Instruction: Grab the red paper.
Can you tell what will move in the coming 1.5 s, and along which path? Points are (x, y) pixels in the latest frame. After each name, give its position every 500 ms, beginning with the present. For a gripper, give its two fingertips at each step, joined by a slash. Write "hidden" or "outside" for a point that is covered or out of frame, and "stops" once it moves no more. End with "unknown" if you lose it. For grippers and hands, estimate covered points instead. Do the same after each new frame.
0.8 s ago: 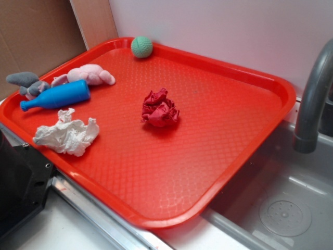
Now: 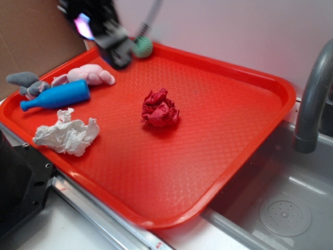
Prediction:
crumpled red paper: (160, 108) (160, 108) (167, 105) (142, 85)
robot's right gripper: (91, 39)/(117, 60) (150, 108)/(171, 135) (170, 112)/(192, 131) (144, 92)/(163, 104)

